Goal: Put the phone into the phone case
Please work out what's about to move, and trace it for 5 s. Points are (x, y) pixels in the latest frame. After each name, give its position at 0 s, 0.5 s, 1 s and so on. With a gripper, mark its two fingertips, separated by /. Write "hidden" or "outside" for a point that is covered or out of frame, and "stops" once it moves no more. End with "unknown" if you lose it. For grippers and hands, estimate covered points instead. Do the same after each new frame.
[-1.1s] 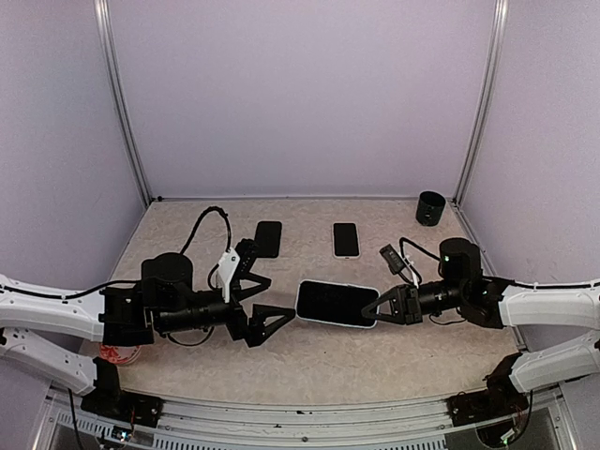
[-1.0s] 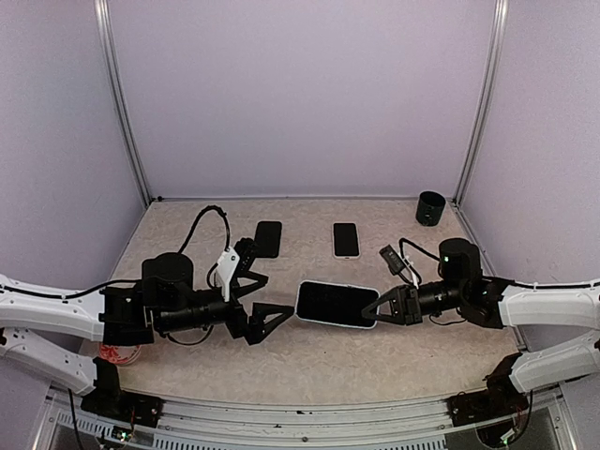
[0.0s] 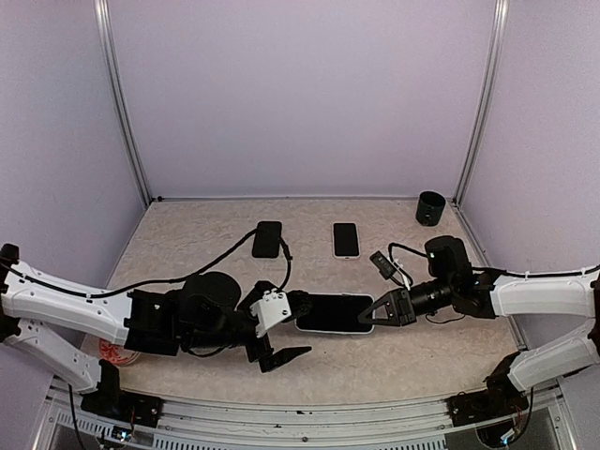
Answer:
black phone in light blue case: (335, 313) (331, 317) (327, 325) (324, 331) (325, 333) (323, 332) (320, 320) (322, 293) (309, 299) (304, 302) (303, 303)
robot's left gripper: (294, 301)/(309, 349) (305, 306)/(316, 354) (307, 307)/(316, 356) (311, 312)/(318, 359) (313, 316)/(318, 354) (311, 321)/(317, 357) (300, 308)/(316, 340) (301, 291)/(329, 306) (288, 301)/(319, 302) (288, 310)/(318, 307) (288, 310)/(318, 306)
robot's right gripper: (360, 318)/(360, 318) (356, 323)/(356, 322) (351, 329)/(351, 328) (347, 334)/(347, 334) (348, 336)/(348, 335) (345, 335)/(347, 331) (357, 299)/(368, 294) (364, 297)/(380, 294) (367, 300)/(384, 297) stops

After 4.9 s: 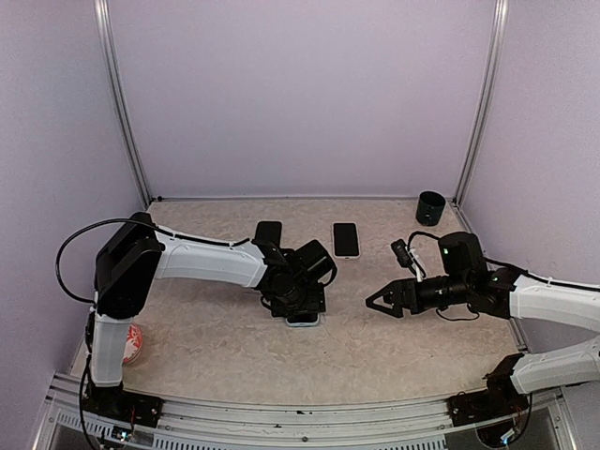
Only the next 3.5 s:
robot's left gripper: (288, 310)/(318, 306) (284, 311)/(322, 305) (274, 302)/(313, 296) (225, 272)/(266, 267) (159, 248)/(194, 240) (140, 256)/(174, 248) (126, 258)/(159, 250) (123, 259)/(157, 251)
robot's right gripper: (368, 301)/(385, 298) (368, 302)/(385, 298) (368, 304)/(387, 300) (380, 294)/(401, 287) (406, 277)/(433, 272) (427, 269)/(458, 266) (445, 261)/(479, 261) (457, 255)/(492, 257)

